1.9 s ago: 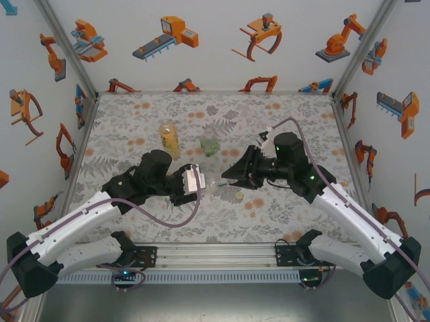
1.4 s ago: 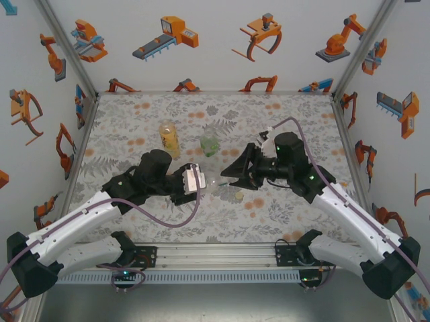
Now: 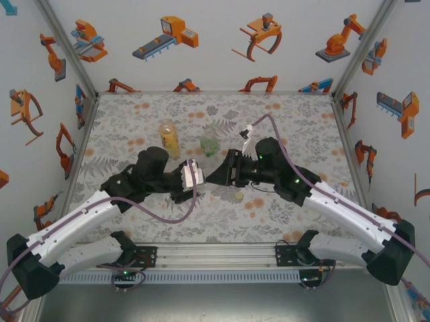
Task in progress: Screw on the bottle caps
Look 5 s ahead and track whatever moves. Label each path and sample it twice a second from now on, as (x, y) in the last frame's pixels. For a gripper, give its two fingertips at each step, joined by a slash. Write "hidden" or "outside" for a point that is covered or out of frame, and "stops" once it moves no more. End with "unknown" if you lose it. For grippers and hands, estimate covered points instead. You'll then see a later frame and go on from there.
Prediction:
clear bottle with green neck band: (206, 182) (224, 175) (254, 156) (269, 136) (270, 130) (269, 131) (269, 131) (269, 131) hidden hidden (269, 131)
robot's left gripper: (204, 176)/(206, 191) (204, 169)/(207, 193) (203, 169)/(207, 193) (203, 169)/(207, 193) (203, 169)/(207, 192) (203, 169)/(207, 192) (204, 169)/(207, 193) (204, 169)/(207, 193) (203, 169)/(207, 193) (197, 164)/(203, 191) (194, 161)/(202, 187)
robot's right gripper: (212, 166)/(219, 167) (225, 163)/(236, 163) (258, 139)/(271, 139) (266, 116)/(278, 116) (266, 114)/(278, 113) (266, 116)/(278, 115) (264, 115)/(279, 114) (266, 105)/(281, 104) (263, 110)/(278, 108) (243, 138)/(255, 135) (218, 149)/(230, 142)

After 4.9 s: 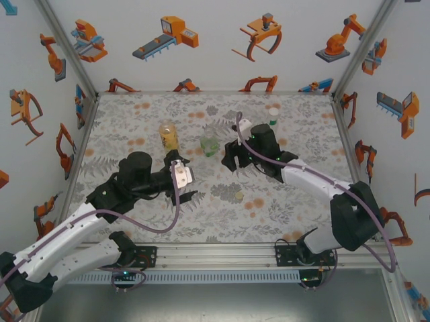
green plastic bottle: (210, 142) (210, 142) (210, 142) (210, 141) (216, 140) (228, 149) (230, 156) (229, 155) (230, 154) (221, 148) (200, 135)
robot's left gripper: (194, 161)/(202, 188) (194, 161)/(202, 187) (195, 161)/(202, 187) (195, 160)/(203, 187) (199, 158)/(207, 184) (208, 150)/(214, 179) (227, 148)/(229, 176) (238, 150)/(237, 174) (238, 152)/(237, 169) (236, 152)/(236, 169) (201, 129)/(206, 144)
robot's right gripper: (221, 151)/(233, 144) (207, 142)/(221, 134) (198, 132)/(212, 125) (200, 135)/(210, 130) (208, 133)/(218, 124) (219, 149)/(223, 135) (221, 150)/(222, 136) (222, 150)/(222, 135) (222, 151)/(223, 135) (227, 153)/(230, 129) (235, 145)/(248, 127)

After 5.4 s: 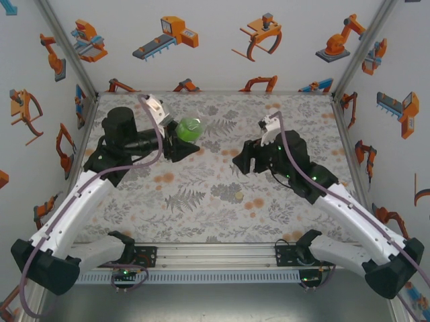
green plastic bottle: (191, 127) (190, 138) (188, 137) (185, 137) (183, 136) (183, 135) (183, 135) (184, 136) (185, 137) (193, 148) (202, 165)
robot's left gripper: (193, 126)/(198, 138) (191, 136)/(197, 149) (187, 135)/(194, 147) (185, 134)/(193, 146) (183, 132)/(191, 145) (183, 132)/(191, 144) (183, 133)/(191, 145) (183, 133)/(191, 145) (184, 134)/(192, 146) (192, 142)/(198, 155) (206, 166)/(207, 182)
robot's right gripper: (236, 147)/(250, 143) (230, 168)/(243, 167) (229, 176)/(241, 175) (230, 180)/(241, 179) (214, 185)/(224, 182) (206, 192)/(217, 189) (206, 194)/(216, 190) (208, 195)/(216, 192) (211, 193)/(218, 191) (236, 166)/(244, 165) (240, 166)/(245, 159)

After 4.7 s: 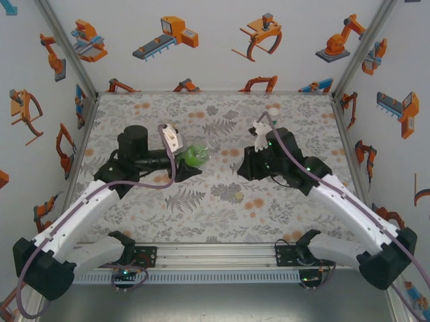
green plastic bottle: (198, 154) (205, 172) (211, 187) (211, 187) (211, 188) (211, 190) (210, 192) (210, 192) (210, 193) (208, 194) (207, 191)
translucent bottle cap: hidden hidden (238, 184) (234, 184) (233, 185) (232, 187) (231, 189) (231, 189) (230, 190) (229, 191) (227, 187)
robot's left gripper: (200, 151)/(203, 165) (208, 172)/(207, 188) (213, 182)/(211, 197) (214, 182)/(211, 198) (213, 183)/(211, 198) (212, 185)/(210, 201) (213, 186)/(210, 202) (212, 188)/(209, 203) (213, 189)/(209, 203) (213, 191)/(208, 206) (210, 186)/(207, 201)
robot's right gripper: (238, 160)/(245, 157) (241, 175)/(245, 165) (235, 185)/(235, 174) (231, 185)/(230, 173) (229, 186)/(229, 175) (227, 191)/(226, 179) (229, 193)/(228, 181) (227, 194)/(226, 182) (227, 194)/(225, 182) (227, 197)/(225, 185) (222, 188)/(222, 177)

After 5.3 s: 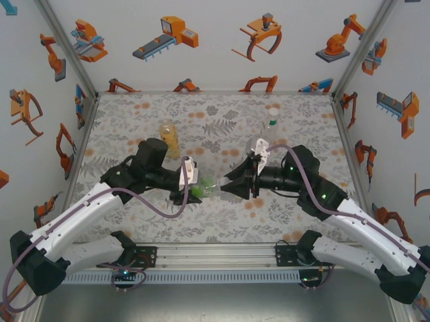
green plastic bottle: (205, 187) (203, 174) (205, 176) (208, 181) (211, 186) (212, 187) (212, 188) (211, 186) (206, 178) stops
translucent bottle cap: (224, 182) (220, 167) (223, 169) (227, 175) (230, 182) (230, 184) (230, 184) (229, 182) (223, 173) stops
robot's left gripper: (208, 182)/(207, 198) (206, 169)/(207, 184) (207, 170)/(209, 185) (213, 176)/(212, 192) (215, 183)/(212, 199) (215, 185)/(212, 200) (215, 184)/(212, 200) (215, 184)/(212, 199) (209, 175)/(209, 190) (205, 170)/(207, 185) (210, 172)/(211, 187)
robot's right gripper: (221, 178)/(223, 169) (227, 152)/(231, 154) (225, 150)/(234, 156) (232, 164)/(242, 151) (229, 191)/(229, 172) (227, 191)/(226, 176) (226, 189)/(225, 174) (225, 186)/(226, 175) (224, 163)/(229, 159) (227, 155)/(232, 159) (233, 157)/(243, 156)

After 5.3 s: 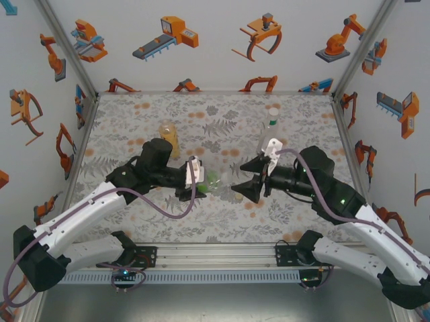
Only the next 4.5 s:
green plastic bottle: (209, 182) (211, 186) (211, 187) (211, 187) (211, 186) (208, 179) (205, 173) stops
translucent bottle cap: (226, 176) (228, 183) (228, 183) (228, 183) (228, 182) (225, 174) (223, 168) hidden hidden hidden
robot's left gripper: (212, 177)/(211, 193) (214, 182)/(212, 198) (214, 183)/(212, 198) (214, 183)/(212, 198) (214, 182)/(212, 198) (211, 172)/(211, 188) (208, 169)/(210, 184) (207, 167)/(209, 182) (206, 166)/(209, 181) (203, 164)/(207, 179)
robot's right gripper: (232, 177)/(239, 161) (226, 190)/(227, 173) (226, 187)/(226, 173) (225, 187)/(225, 173) (224, 185)/(225, 173) (225, 164)/(230, 158) (228, 154)/(234, 156) (230, 152)/(234, 156) (229, 151)/(234, 155) (227, 149)/(232, 154)

